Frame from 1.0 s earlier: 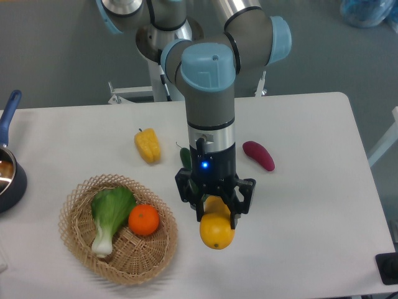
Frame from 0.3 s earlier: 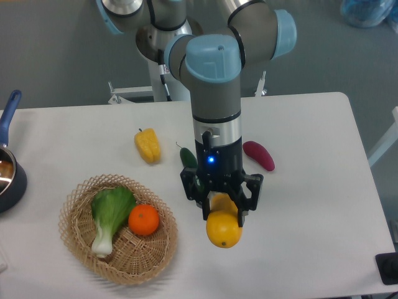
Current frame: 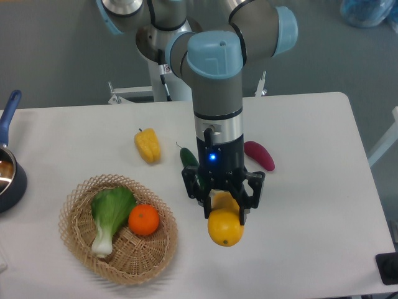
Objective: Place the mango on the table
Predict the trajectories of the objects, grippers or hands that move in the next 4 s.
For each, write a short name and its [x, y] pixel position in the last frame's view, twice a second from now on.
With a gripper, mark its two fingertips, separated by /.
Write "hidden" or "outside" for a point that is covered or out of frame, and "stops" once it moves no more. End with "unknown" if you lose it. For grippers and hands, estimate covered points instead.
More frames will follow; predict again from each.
yellow mango: [225, 219] [227, 209] [248, 204] [248, 217] [248, 230] [248, 239] stops
gripper: [236, 222]/[215, 219] [236, 213]/[216, 208] [257, 206]/[241, 199] [267, 224]/[250, 220] [263, 241]/[246, 240] [257, 243]/[240, 243] [261, 241]/[235, 241] [280, 234]/[242, 233] [271, 188]/[231, 177]

